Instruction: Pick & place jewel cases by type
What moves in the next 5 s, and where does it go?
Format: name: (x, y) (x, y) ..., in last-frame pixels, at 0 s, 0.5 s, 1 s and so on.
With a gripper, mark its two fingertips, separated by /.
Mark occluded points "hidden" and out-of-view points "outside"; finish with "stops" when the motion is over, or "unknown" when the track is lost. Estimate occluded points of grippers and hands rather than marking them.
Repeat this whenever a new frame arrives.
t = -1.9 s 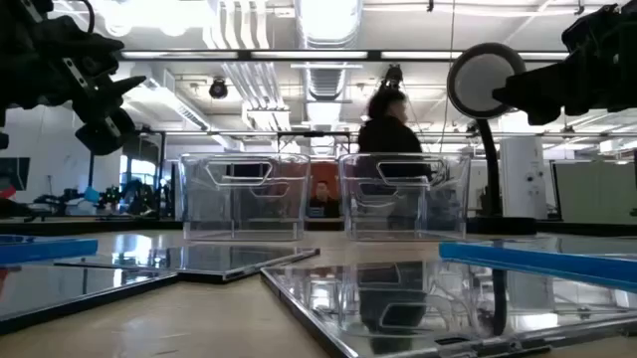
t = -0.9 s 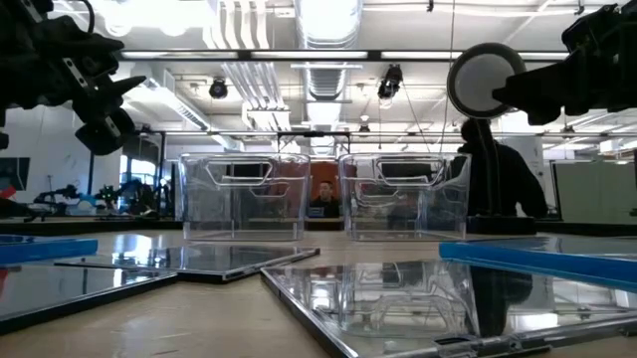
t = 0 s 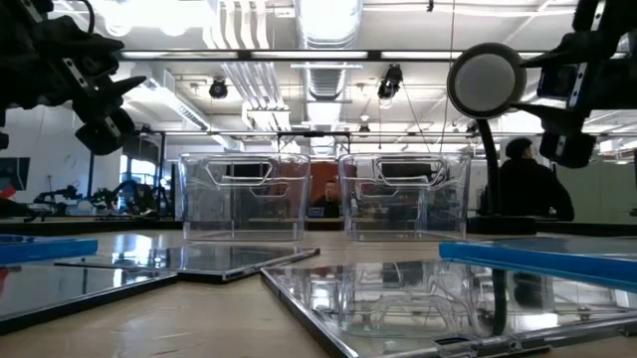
slim clear and black jewel case: (199, 259) (199, 259) (199, 259) (199, 259) (199, 259) (199, 259) (199, 259) (203, 259) (191, 213) (186, 199) (189, 203)
slim clear and black jewel case: (453, 303) (453, 303) (453, 303) (453, 303) (453, 303) (453, 303) (453, 303) (460, 303) (465, 303) stops
robot's left gripper: (135, 93)/(121, 67) (135, 92)/(121, 66) (155, 84)/(146, 61) (160, 92)/(157, 68) (148, 126)/(147, 105) (119, 176)/(111, 160) (141, 229)/(128, 224) (141, 260)/(124, 256) (126, 271)/(105, 269) (144, 262)/(128, 260) (148, 256)/(133, 254)
robot's right gripper: (514, 71)/(508, 105) (481, 107)/(485, 135) (480, 109)/(496, 139) (471, 146)/(498, 173) (371, 176)/(401, 209) (294, 196)/(326, 226) (301, 223)/(342, 248) (275, 260)/(317, 283) (239, 151)/(271, 181) (237, 158)/(265, 187) (258, 180)/(259, 180)

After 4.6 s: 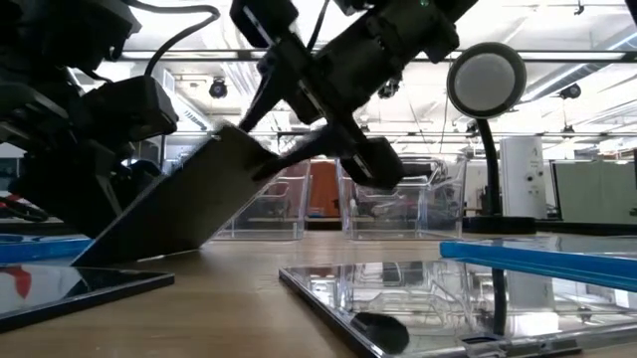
slim clear and black jewel case: (185, 199) (190, 205) (196, 210) (199, 214) (227, 164) (299, 103) (368, 116) (438, 129) (383, 173) (384, 175) (383, 228)
clear plastic bin: (401, 197) (401, 197) (401, 197) (401, 197) (401, 197) (409, 197) (430, 197) (450, 197) (418, 197) (396, 197) (396, 197)
robot's left gripper: (150, 258)/(134, 257) (142, 252)/(127, 250) (137, 244)/(126, 243) (139, 243)/(128, 241) (142, 217)/(133, 211) (153, 156)/(151, 146) (156, 153)/(156, 143) (157, 161)/(158, 153) (155, 164)/(156, 155) stops
robot's right gripper: (231, 151)/(252, 175) (261, 178)/(261, 178) (261, 179)/(261, 179) (261, 178)/(261, 178) (258, 86)/(258, 86) (363, 111)/(364, 112) (378, 110)/(379, 111) (443, 107)/(443, 107) (387, 146)/(387, 146) (390, 146)/(390, 146) (389, 143)/(409, 148)

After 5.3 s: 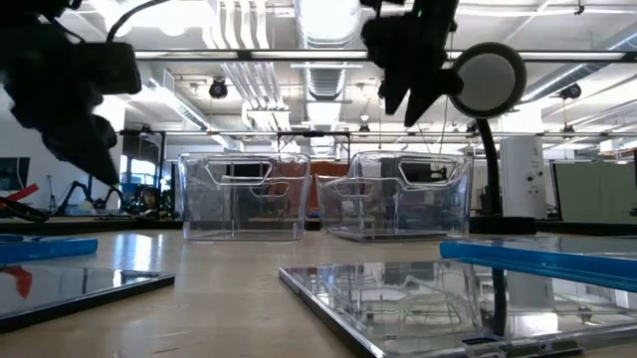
slim clear and black jewel case: (30, 288) (30, 288) (30, 288) (87, 277) (145, 265) (191, 256) (191, 256) (192, 256) (200, 256) (209, 256) (197, 236)
slim clear and black jewel case: (466, 303) (466, 303) (466, 303) (469, 300) (473, 297) stops
robot's left gripper: (111, 175)/(105, 165) outside outside outside (151, 288)/(101, 304) (154, 164)/(140, 162) (59, 242)/(36, 242) (82, 260)/(58, 261) (88, 259)/(65, 259) (104, 262)/(82, 260) (68, 285)/(35, 284)
robot's right gripper: (391, 115)/(407, 126) (382, 74)/(396, 98) (339, 28)/(357, 67) (372, 2)/(383, 53) (372, 17)/(388, 74) (290, 145)/(331, 177) (287, 229)/(333, 249) (240, 227)/(286, 256) (265, 163)/(305, 190) (274, 254)/(320, 274) (259, 164)/(301, 196)

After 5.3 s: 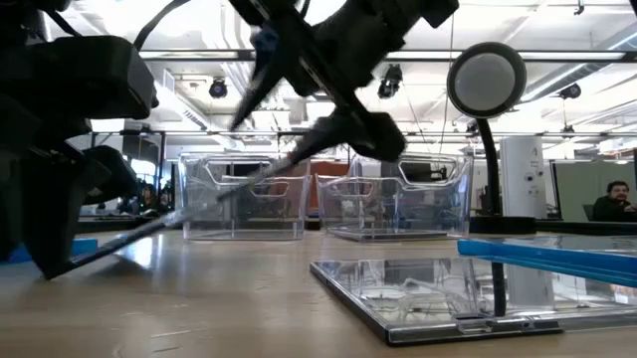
slim clear and black jewel case: (182, 215) (157, 186) (157, 177) (174, 180) (273, 68) (390, 107) (380, 173) (373, 212) (372, 224) (374, 231) (374, 231)
clear plastic bin: (396, 197) (396, 197) (396, 197) (396, 197) (396, 197) (396, 197) (396, 197) (387, 197) (379, 198) stops
robot's left gripper: (49, 292)/(11, 291) (43, 298)/(5, 298) (53, 296)/(19, 294) (98, 254)/(73, 250) (35, 181)/outside (98, 175)/(94, 156) (105, 176)/(103, 158) (114, 181)/(111, 167) (104, 185)/(99, 170) (100, 172)/(92, 157) (110, 171)/(89, 162)
robot's right gripper: (231, 128)/(272, 167) (173, 26)/(209, 88) (181, 80)/(223, 137) (219, 127)/(220, 129) (330, 29)/(330, 30) (394, 111)/(395, 111) (384, 143)/(385, 144) (367, 160)/(367, 161) (338, 146)/(347, 156) (321, 37)/(341, 75) (612, 150)/(539, 170)

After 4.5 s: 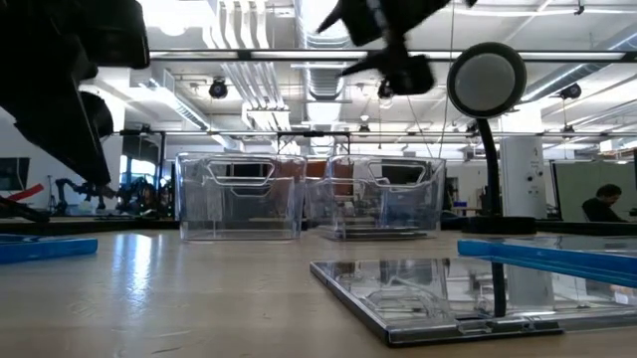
slim clear and black jewel case: (476, 294) (476, 294) (476, 294) (440, 287) (298, 259) (298, 258) (303, 258) (301, 258) (285, 246) (267, 218) (249, 189)
robot's left gripper: (100, 172)/(92, 157) (110, 171)/(89, 162) (115, 174)/(98, 165) (114, 176)/(98, 167) (133, 169)/(120, 158) (175, 213)/(184, 195) (173, 261)/(183, 242) (191, 264)/(200, 249) (140, 296)/(133, 289) (135, 302)/(128, 296) (157, 274)/(151, 267)
robot's right gripper: (321, 37)/(341, 75) (612, 150)/(539, 170) outside/(599, 227) (550, 308)/(464, 251) (333, 175)/(328, 156) (358, 230)/(397, 250) (378, 228)/(419, 241) (358, 255)/(399, 266) (299, 160)/(336, 189) (245, 116)/(283, 165) (276, 164)/(280, 168)

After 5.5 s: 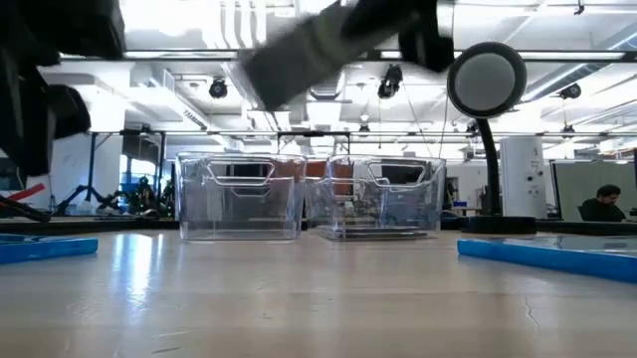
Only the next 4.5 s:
slim clear and black jewel case: (374, 235) (374, 235) (380, 235) (385, 236) stops
slim clear and black jewel case: (374, 231) (374, 231) (380, 231) (385, 232) stops
slim clear and black jewel case: (314, 48) (374, 85) (379, 133) (383, 182) (388, 229) stops
blue Blu-ray case: (20, 248) (20, 248) (20, 248) (20, 248) (20, 248) (27, 249) (70, 257) (119, 260) (128, 262) (204, 275)
robot's left gripper: (30, 164)/(8, 143) (86, 160)/(79, 143) (94, 156)/(87, 139) (97, 155)/(91, 137) (85, 154)/(76, 135) outside (159, 214)/(159, 200) (61, 197)/(52, 196) outside (36, 275)/(34, 251)
robot's right gripper: (346, 37)/(346, 37) (394, 84)/(394, 84) (425, 120)/(425, 120) (383, 141)/(382, 141) (352, 105)/(352, 93) (336, 37)/(345, 43) (350, 8)/(361, 22) (337, 14)/(362, 62) (307, 159)/(348, 197) (335, 201)/(377, 238)

